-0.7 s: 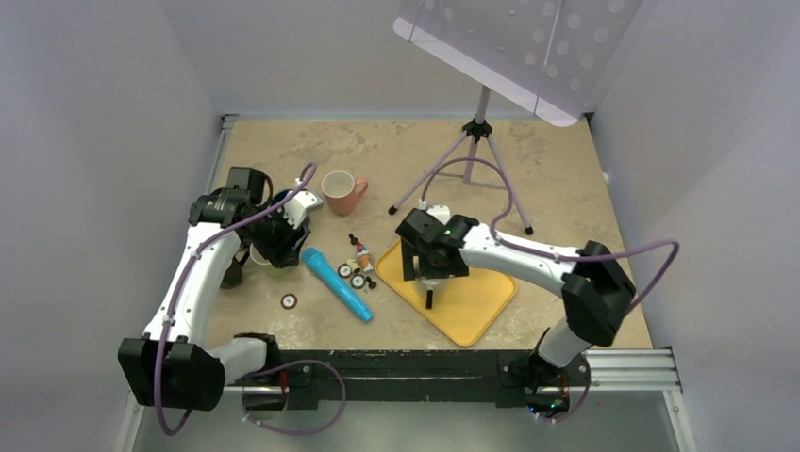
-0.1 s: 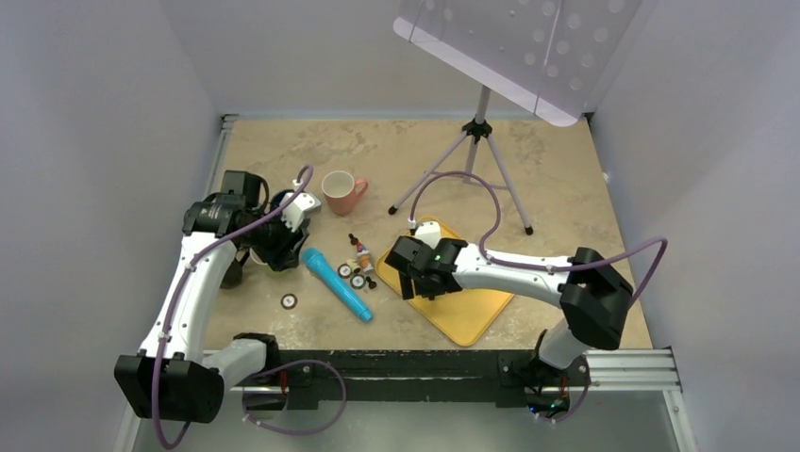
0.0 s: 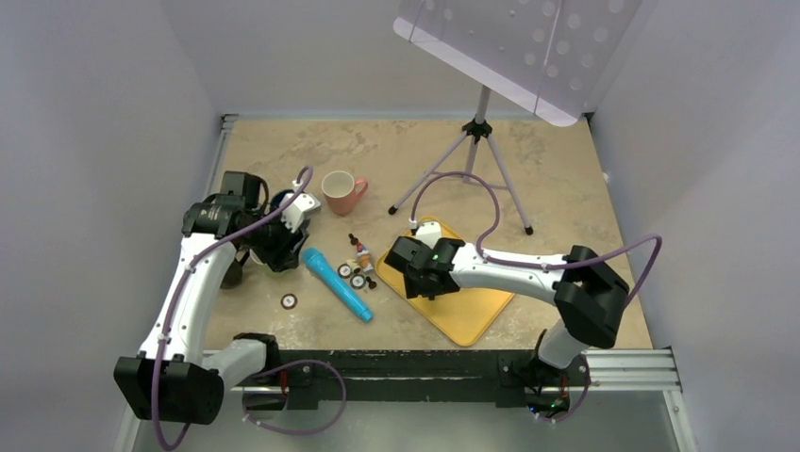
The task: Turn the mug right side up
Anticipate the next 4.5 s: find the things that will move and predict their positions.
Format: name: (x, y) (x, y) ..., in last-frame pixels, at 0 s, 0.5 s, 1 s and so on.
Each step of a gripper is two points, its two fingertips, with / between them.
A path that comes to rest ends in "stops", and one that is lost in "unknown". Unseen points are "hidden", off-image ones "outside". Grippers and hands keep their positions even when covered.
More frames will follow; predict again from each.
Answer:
cream mug with black handle: hidden hidden (414, 192) (393, 173) (370, 170) (346, 194) (321, 263) (306, 298) stops
robot's left gripper: (286, 251)/(298, 264) (287, 254)/(298, 268) (309, 234)/(322, 250) (355, 194)/(360, 209) (357, 186)/(359, 194) (329, 200)/(331, 202) (287, 305)/(288, 308) (302, 308)/(302, 312) (292, 220)/(318, 251) (243, 204)/(285, 210)
robot's right gripper: (418, 289)/(443, 285) (432, 277)/(435, 277) (415, 238)/(418, 238) (384, 205)/(387, 204) (360, 211)/(362, 209) (351, 221)/(374, 211) (389, 227)/(414, 220) (423, 218)/(450, 217) (477, 209)/(504, 217) (540, 206)/(565, 224)

